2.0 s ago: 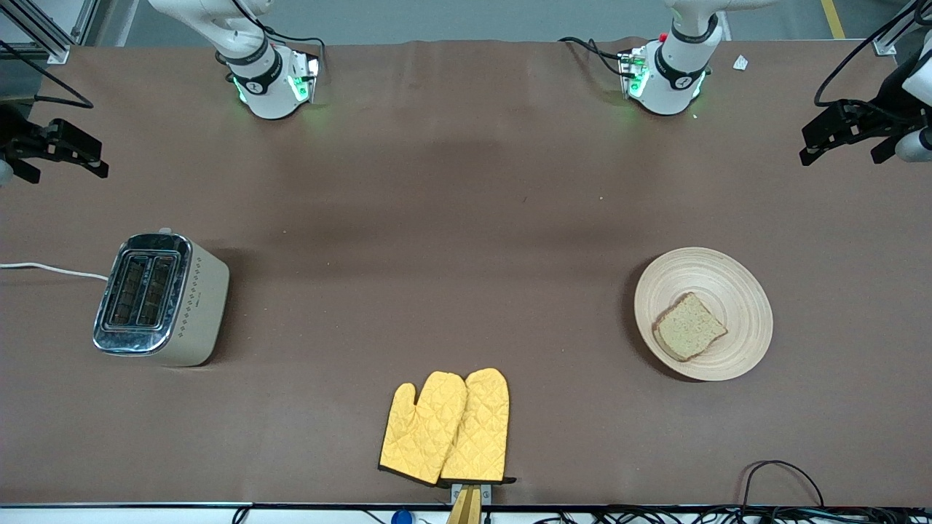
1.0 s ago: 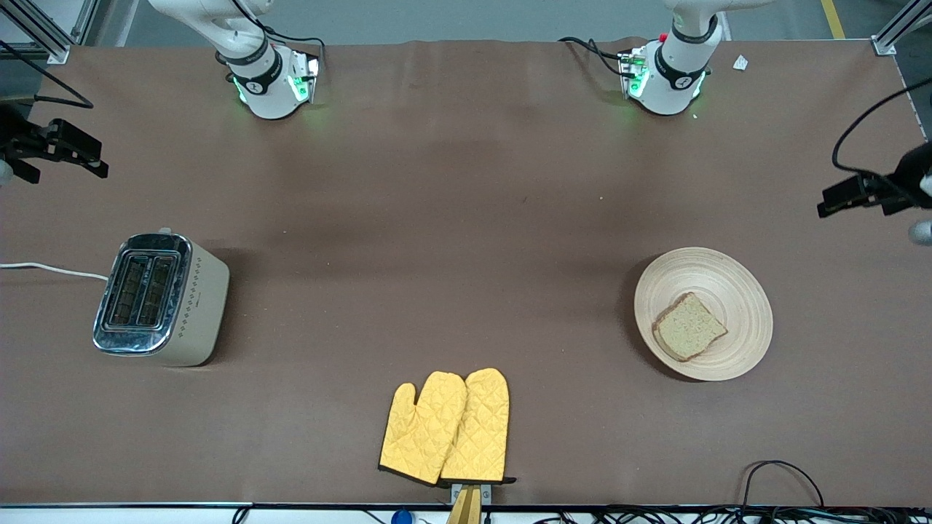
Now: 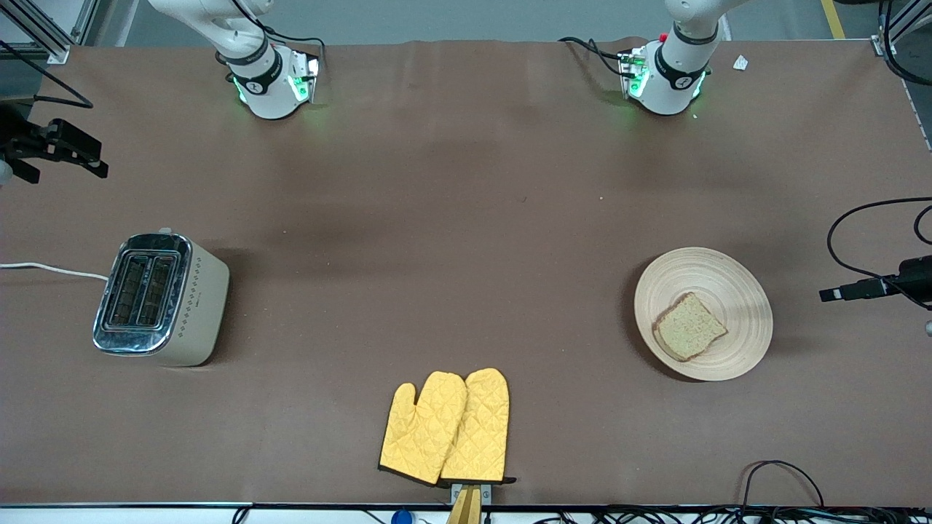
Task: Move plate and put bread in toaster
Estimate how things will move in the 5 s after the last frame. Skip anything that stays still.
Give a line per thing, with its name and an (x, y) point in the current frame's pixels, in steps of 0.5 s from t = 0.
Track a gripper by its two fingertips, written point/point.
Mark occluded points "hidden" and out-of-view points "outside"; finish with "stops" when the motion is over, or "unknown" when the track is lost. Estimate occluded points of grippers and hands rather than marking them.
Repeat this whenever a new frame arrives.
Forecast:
round wooden plate: (703, 313) (703, 313) (703, 313) (703, 313) (703, 313) (694, 311) (682, 309) (667, 307) (598, 291) (504, 283) (432, 278)
slice of bread: (689, 326) (689, 326) (689, 326) (689, 326) (689, 326) (678, 324) (663, 321) (647, 317) (576, 302) (483, 293) (411, 289)
robot's left gripper: (823, 297)/(845, 293) (800, 302)/(811, 303) (778, 304)/(786, 309) (771, 306)/(777, 310) (760, 309)/(764, 313) (756, 311)/(757, 312) (746, 313)/(747, 314) (728, 313)/(728, 315) (668, 305)/(668, 306) (572, 293)/(573, 294) (484, 291)/(486, 292)
robot's right gripper: (41, 178)/(104, 173) (41, 178)/(104, 173) (41, 178)/(104, 173) (41, 178)/(104, 173) (41, 178)/(104, 173) (41, 178)/(104, 173) (40, 178)/(104, 173) (47, 181)/(109, 175) (120, 223)/(175, 213) (163, 256)/(212, 246) (230, 282)/(276, 275)

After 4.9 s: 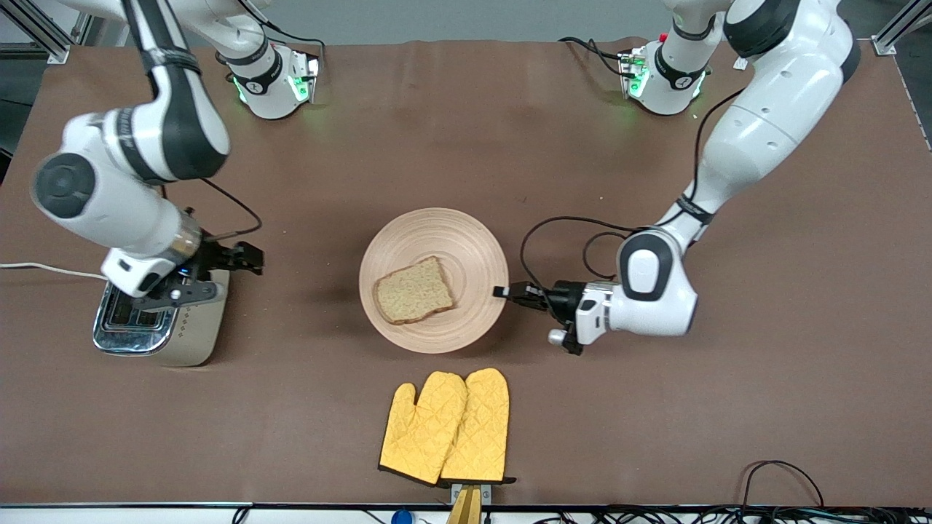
round wooden plate: (434, 279) (421, 274) (414, 266) (415, 259) stops
slice of bread: (414, 290) (401, 284) (396, 276) (398, 269) (399, 268) (399, 268) (399, 268) (399, 268) (399, 268) (389, 268) (332, 266)
robot's left gripper: (493, 292)/(495, 293) (467, 285)/(468, 287) (467, 276)/(468, 277) (468, 270)/(469, 271) (468, 270)/(470, 273) (469, 279)/(482, 287) (531, 332)/(543, 333) (601, 370)/(610, 362) (656, 380)/(668, 370) (738, 315)/(764, 312) (760, 275)/(805, 272)
robot's right gripper: (212, 279)/(259, 271) (286, 284)/(329, 280) (322, 286)/(364, 283) (334, 286)/(373, 283) (341, 285)/(376, 281) (342, 282)/(375, 278) (355, 277)/(380, 274) (359, 275)/(380, 273) (361, 275)/(379, 274) (370, 275)/(372, 275) (358, 262)/(360, 262)

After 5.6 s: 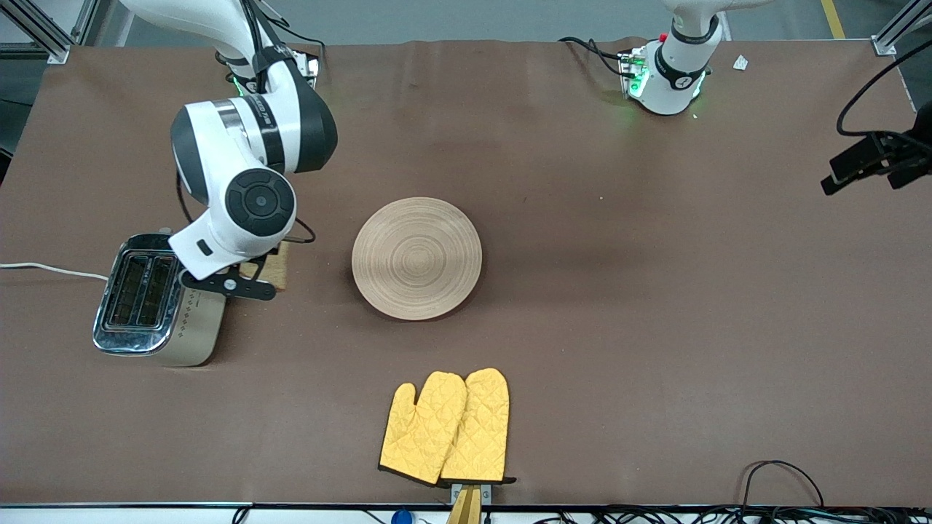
slice of bread: (262, 265) (174, 272) (128, 281) (125, 284) (125, 285) (127, 287) (131, 290) (139, 293) (143, 295) hidden (144, 295)
robot's left gripper: (827, 189)/(887, 184) (818, 166)/(877, 160) (796, 166)/(854, 161) (805, 164)/(863, 159) (807, 165)/(865, 159) (813, 165)/(871, 160) (814, 167)/(874, 164) (811, 173)/(871, 171) (814, 173)/(874, 171) (814, 166)/(876, 163) (800, 163)/(862, 160)
robot's right gripper: (229, 245)/(231, 245) (141, 246)/(144, 246) (90, 264)/(93, 265) (92, 269)/(95, 270) (93, 271)/(96, 272) (97, 274)/(99, 275) (101, 279)/(104, 279) (110, 285)/(112, 286) (120, 291)/(136, 293) (137, 279)/(190, 291) (144, 241)/(202, 259)

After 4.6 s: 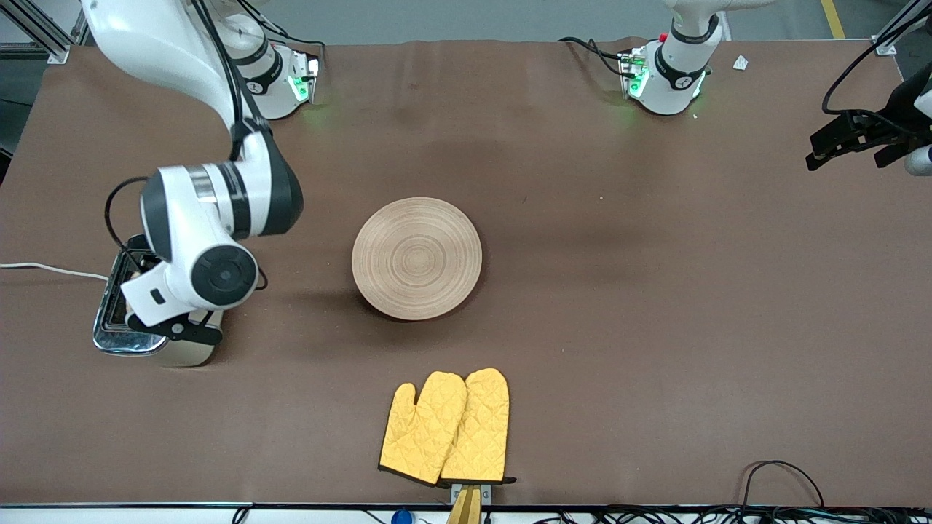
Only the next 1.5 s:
robot's left gripper: (811, 165)/(874, 163) (795, 162)/(857, 159) (792, 164)/(854, 162) (767, 163)/(829, 162)
robot's right gripper: (150, 268)/(205, 282) (114, 235)/(175, 253) (58, 217)/(120, 228) (22, 213)/(79, 213)

